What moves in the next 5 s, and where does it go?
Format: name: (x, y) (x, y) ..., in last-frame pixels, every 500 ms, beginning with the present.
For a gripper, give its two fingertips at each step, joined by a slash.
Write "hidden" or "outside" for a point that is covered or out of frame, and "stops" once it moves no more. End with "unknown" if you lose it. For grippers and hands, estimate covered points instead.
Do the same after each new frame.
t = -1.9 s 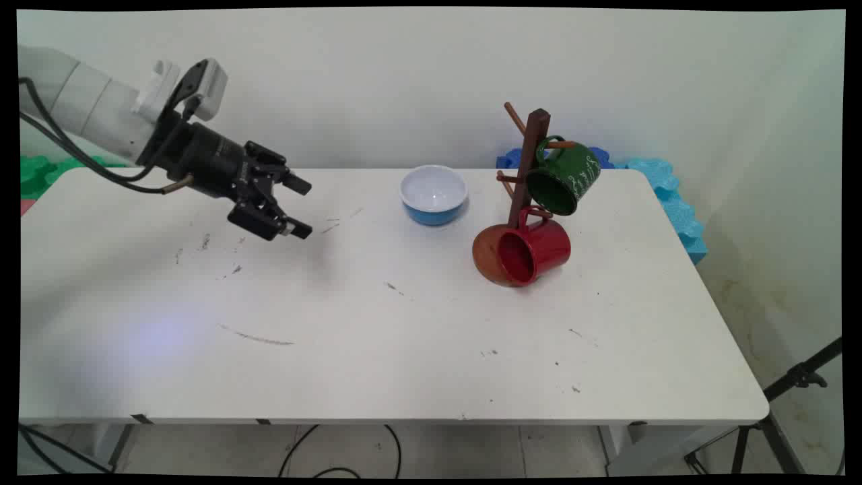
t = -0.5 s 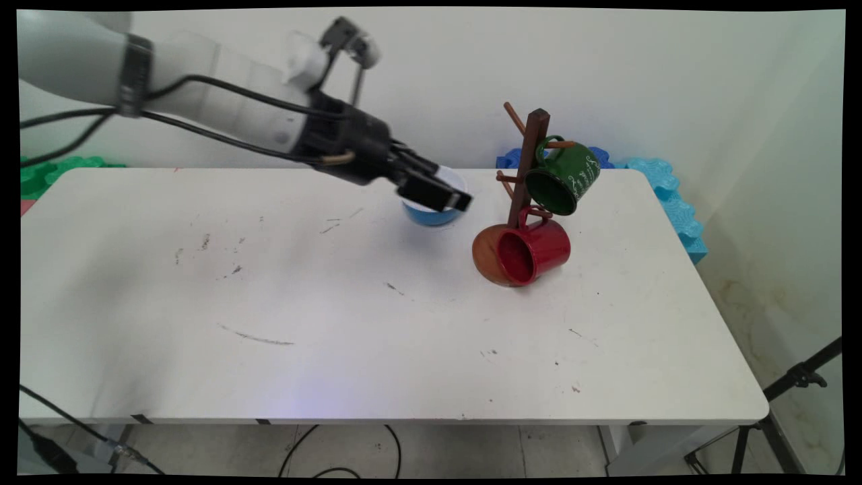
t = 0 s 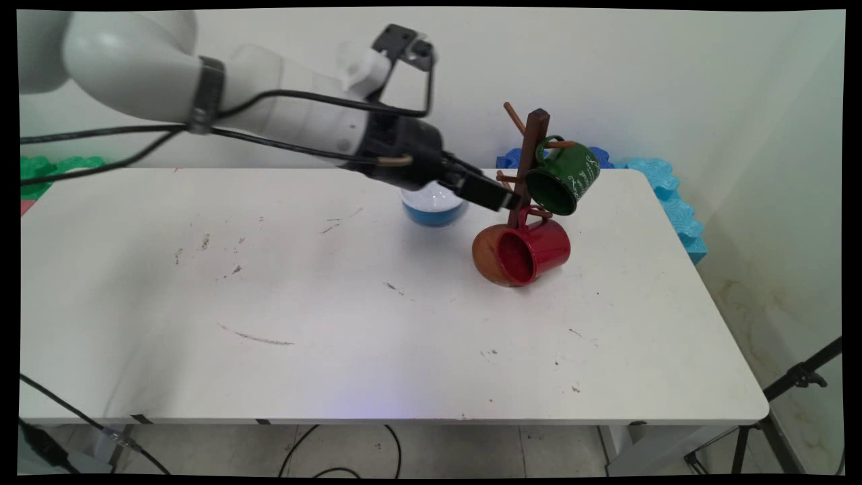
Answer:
green mug with white lettering: (563, 176) (563, 176) (563, 176) (563, 176) (563, 176) (563, 176) (563, 176) (563, 176) (582, 176) (591, 174) (595, 171)
robot gripper: (509, 198)/(520, 203) (547, 202)/(559, 207) (557, 203)/(572, 212) (565, 203)/(582, 217) (573, 203)/(594, 222) (576, 202)/(602, 226) (579, 199)/(609, 226) (585, 196)/(618, 224) (593, 199)/(608, 212) (597, 198)/(603, 204) (601, 195)/(608, 200)

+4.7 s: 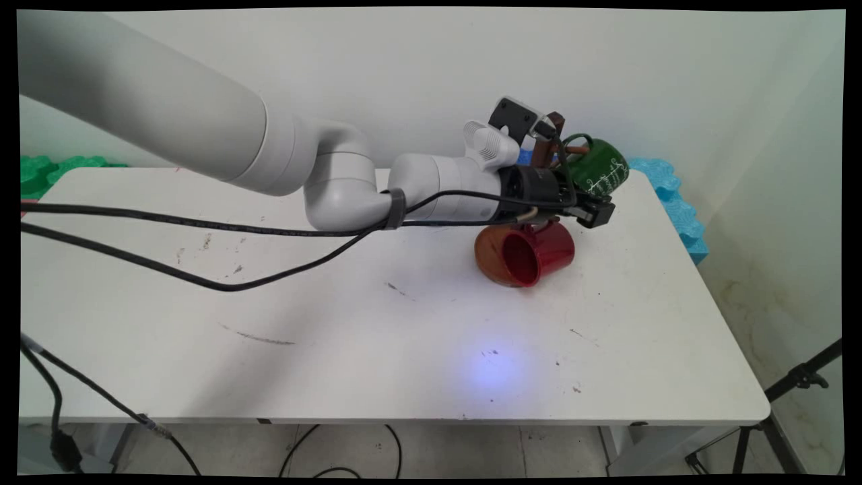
green mug with white lettering: (591, 172) (598, 169) (604, 166) (612, 165) (621, 171) (614, 177) (598, 183) (581, 188) (564, 193) (544, 168) (510, 163)
robot gripper: (597, 197)/(603, 202) (605, 193)/(612, 199) (613, 189)/(620, 195) (621, 187)/(628, 194) (624, 193)/(631, 200) (617, 201)/(623, 208) (599, 208)/(605, 217) (577, 215)/(582, 224) (555, 221)/(559, 231) (530, 196)/(534, 205) (492, 189)/(494, 199)

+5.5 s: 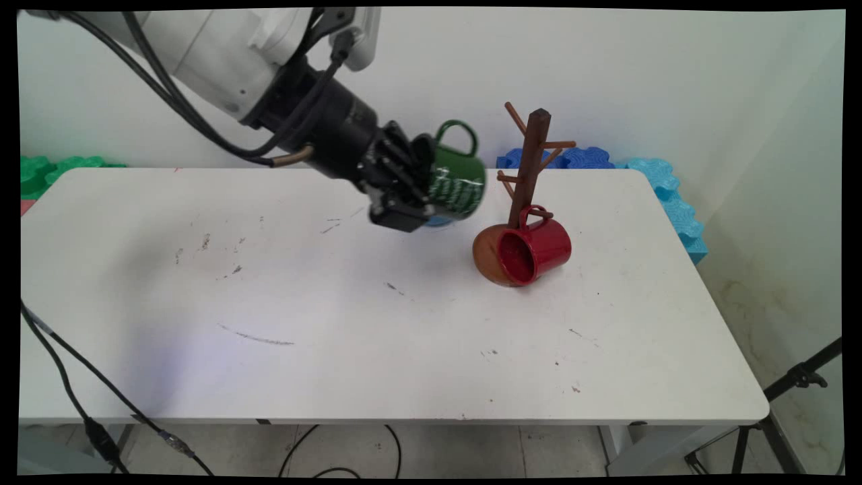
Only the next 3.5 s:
green mug with white lettering: (448, 179) (388, 189) (366, 204) (354, 217) (359, 231) (367, 243) (372, 249) (376, 252)
robot gripper: (431, 202)/(430, 212) (375, 208)/(372, 218) (356, 220)/(352, 229) (346, 230)/(342, 238) (351, 241)/(347, 249) (360, 251)/(358, 259) (366, 256)/(363, 264) (369, 259)/(366, 267)

